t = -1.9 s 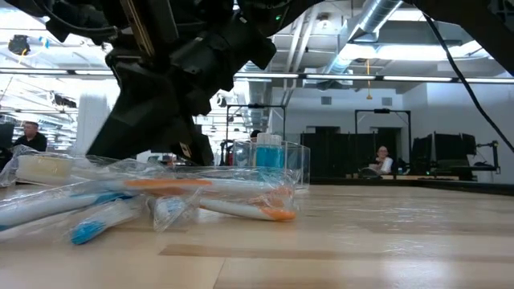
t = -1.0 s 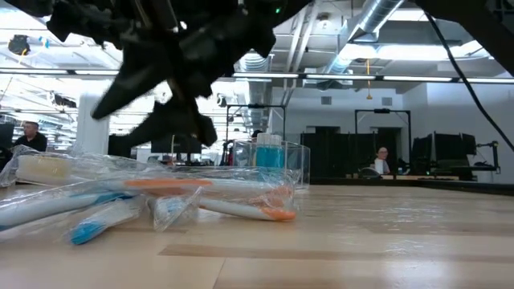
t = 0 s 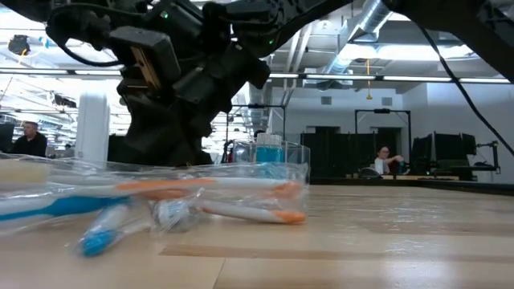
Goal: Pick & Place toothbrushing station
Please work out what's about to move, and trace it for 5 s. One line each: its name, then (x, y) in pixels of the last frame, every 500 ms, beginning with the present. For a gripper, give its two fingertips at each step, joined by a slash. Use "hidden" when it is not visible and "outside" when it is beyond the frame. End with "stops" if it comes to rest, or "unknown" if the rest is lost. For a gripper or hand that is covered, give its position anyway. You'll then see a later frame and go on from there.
wrapped orange toothbrush: (153, 178) (137, 111) (145, 18) (197, 10) (242, 5) (251, 5) (263, 14) (291, 43) (286, 90) (271, 108) (273, 104)
robot's left gripper: (173, 55)/(169, 43) (179, 41)/(176, 29) (182, 36)/(179, 24) (182, 37)/(179, 25) (182, 38)/(179, 26) (182, 38)/(179, 26) (182, 38)/(179, 26) (182, 39)/(179, 26) (182, 40)/(180, 27) (185, 46)/(182, 34) (185, 46)/(182, 34)
robot's right gripper: (110, 177)/(112, 179) (99, 72)/(99, 72) outside outside outside outside outside (289, 25)/(289, 25) (286, 68)/(286, 68) (274, 82)/(274, 82) (275, 72)/(275, 72)

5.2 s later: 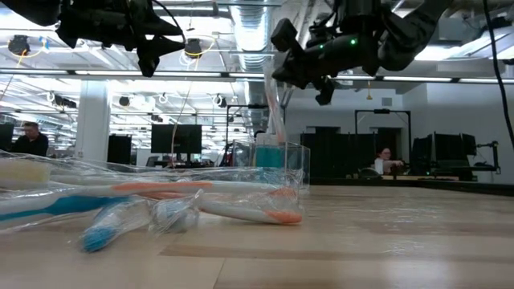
wrapped orange toothbrush: (273, 103) (282, 120) (286, 134) (288, 146) stops
robot's left gripper: (185, 46)/(182, 34) (186, 51)/(184, 39) (189, 56)/(187, 44) (190, 54)/(188, 42) (191, 47)/(189, 35) outside (160, 22)/(151, 7) (113, 78)/(95, 64) (102, 101)/(78, 77) (78, 119)/(49, 82) (56, 127)/(25, 83)
robot's right gripper: (273, 75)/(273, 75) (283, 95)/(283, 95) (293, 117)/(293, 117) (285, 109)/(287, 113) (281, 48)/(287, 72) outside outside outside outside outside outside

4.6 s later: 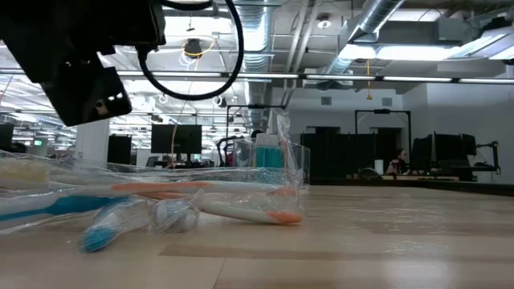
wrapped orange toothbrush: (145, 186) (145, 186) (145, 186) (138, 186) (158, 110) (216, 26) (249, 3) (255, 2) (253, 2) (251, 3) (260, 2)
robot's left gripper: (70, 121)/(41, 81) (53, 137)/(22, 95) (46, 179)/(18, 142) (33, 171)/(18, 152) (14, 94)/(14, 94) outside outside outside outside outside outside

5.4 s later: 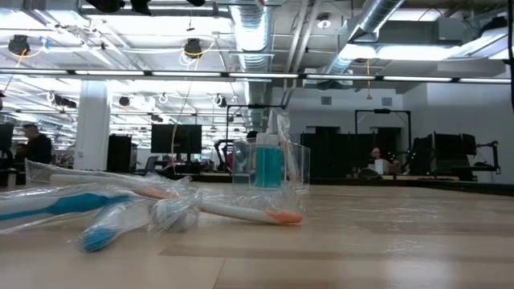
wrapped orange toothbrush: (260, 2) (260, 2) (259, 2) (259, 2) (259, 2) (259, 2) hidden hidden (339, 10) (352, 51) (314, 65)
robot's left gripper: outside outside outside outside outside outside outside (226, 17)/(223, 5) stops
robot's right gripper: outside outside outside outside outside outside outside outside outside (354, 42)/(354, 42) (311, 51)/(311, 51)

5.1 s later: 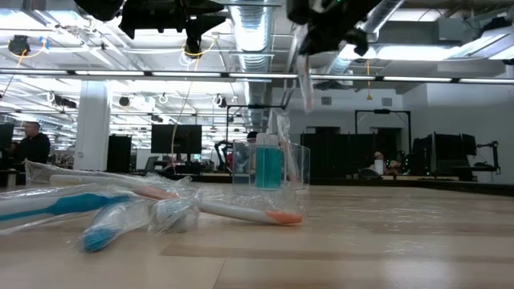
wrapped orange toothbrush: (304, 67) (290, 90) (293, 106) (300, 120) (298, 126) (296, 132) (298, 137) (303, 141) stops
robot's left gripper: (226, 17)/(223, 8) (225, 17)/(222, 7) (224, 19)/(222, 10) (224, 19)/(222, 11) (224, 18)/(222, 10) (224, 18)/(222, 10) (224, 18)/(222, 10) (224, 18)/(222, 10) (224, 18)/(222, 10) (215, 44)/(212, 33) (151, 56)/(141, 36)
robot's right gripper: (302, 53)/(302, 53) (287, 72)/(287, 72) (290, 87)/(290, 87) (296, 99)/(296, 99) (300, 115)/(300, 115) (288, 121)/(288, 122) (284, 119)/(289, 123) (288, 93)/(299, 103) (301, 62)/(311, 74) outside/(306, 10) outside

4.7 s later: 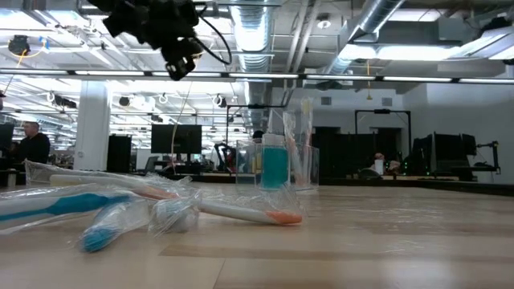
wrapped orange toothbrush: (173, 197) (173, 197) (173, 197) (173, 197) (173, 197) (175, 197) (193, 96) (193, 52) (239, 22) (261, 11) hidden
robot's left gripper: (199, 49)/(194, 36) (122, 67)/(106, 38) (100, 143)/(80, 124) (90, 150)/(63, 127) (83, 172)/(56, 154) (57, 213)/(22, 197) (125, 83)/(123, 76) (154, 44)/(155, 38) (204, 26)/(205, 20) (232, 13)/(233, 7) outside
robot's right gripper: outside outside outside outside outside outside outside outside outside outside outside/(260, 7)

